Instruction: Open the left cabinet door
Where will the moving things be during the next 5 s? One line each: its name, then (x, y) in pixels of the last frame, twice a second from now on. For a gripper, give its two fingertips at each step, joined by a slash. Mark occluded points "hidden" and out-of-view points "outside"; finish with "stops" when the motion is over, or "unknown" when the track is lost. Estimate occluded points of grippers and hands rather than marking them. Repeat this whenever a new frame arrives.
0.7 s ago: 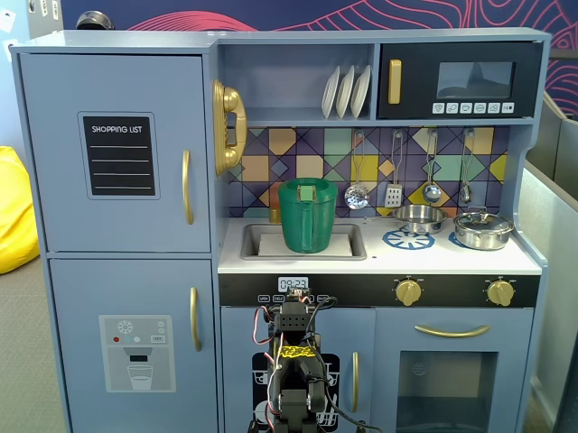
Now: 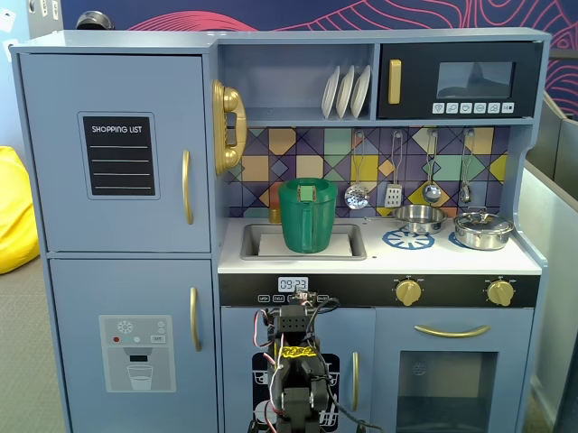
blue cabinet door with shopping list: (119, 152) (119, 152) (119, 152) (119, 152) (119, 152) (118, 155) (115, 159) (112, 160) (105, 163) (92, 168) (79, 173)
gripper: (300, 380)/(299, 380) (275, 321)/(274, 321) (244, 240)/(244, 240) (218, 201)/(212, 202) (192, 190)/(183, 194) (179, 188)/(169, 193) (145, 201)/(138, 207) (163, 202)/(157, 209) (211, 190)/(205, 194) (197, 195)/(186, 202) (142, 199)/(127, 211)

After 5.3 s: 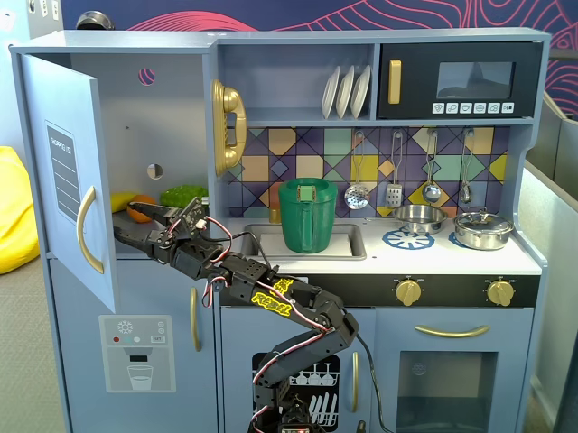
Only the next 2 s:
gripper: (125, 204)/(112, 217) (238, 212)/(229, 214) (309, 304)/(309, 304) (306, 383)/(305, 383) (306, 386)/(305, 386)

